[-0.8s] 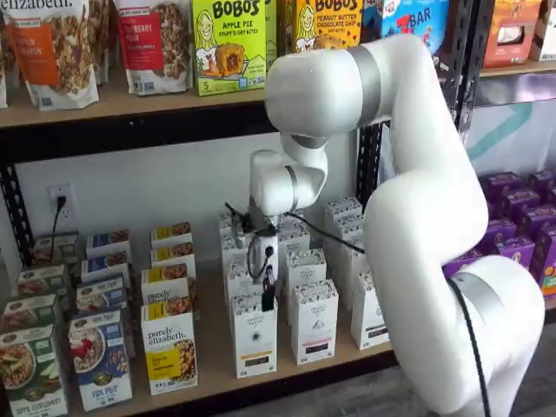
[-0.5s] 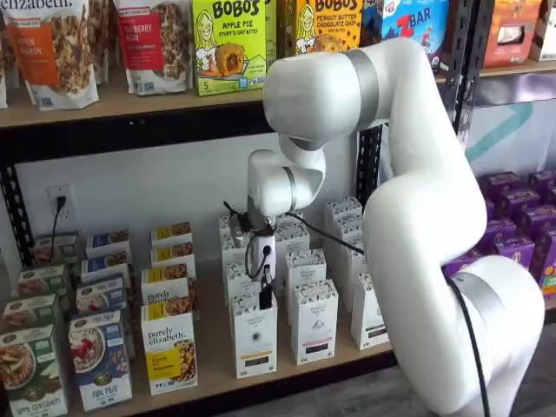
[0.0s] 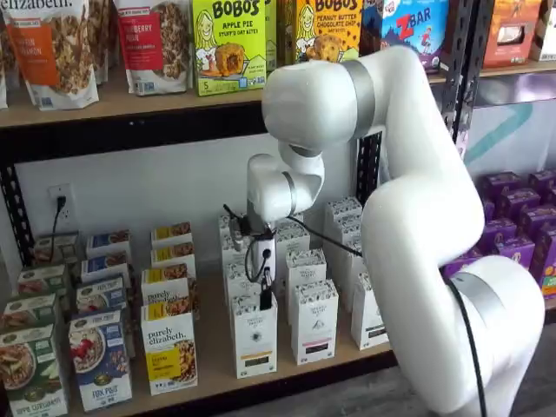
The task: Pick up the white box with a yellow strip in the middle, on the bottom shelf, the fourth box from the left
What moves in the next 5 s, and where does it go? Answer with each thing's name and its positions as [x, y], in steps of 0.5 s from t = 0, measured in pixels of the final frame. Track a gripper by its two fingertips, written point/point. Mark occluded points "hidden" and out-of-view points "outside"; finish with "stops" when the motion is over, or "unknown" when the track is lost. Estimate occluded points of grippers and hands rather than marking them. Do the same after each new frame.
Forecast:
white box with yellow strip: [255, 335] [255, 335] [255, 335] [255, 335] [255, 335] [255, 335] [255, 335] [255, 336] [256, 338] [260, 340] [269, 344]
gripper: [265, 305]/[257, 280] [264, 307]/[256, 283] [262, 312]/[254, 288] [263, 318]/[256, 295] [263, 322]/[256, 298] [263, 324]/[256, 299] [263, 321]/[258, 302] [262, 320]/[257, 303] [262, 321]/[257, 306] [266, 324]/[261, 308] [275, 325]/[270, 311]

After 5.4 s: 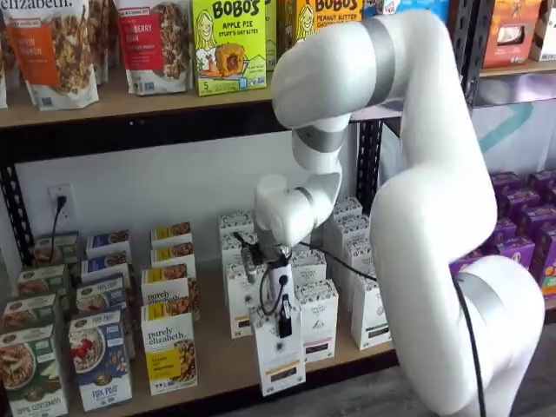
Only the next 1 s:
white box with yellow strip: [277, 347] [284, 340] [290, 333]
gripper: [285, 328]/[279, 314] [289, 327]/[284, 312] [299, 313]/[293, 297]

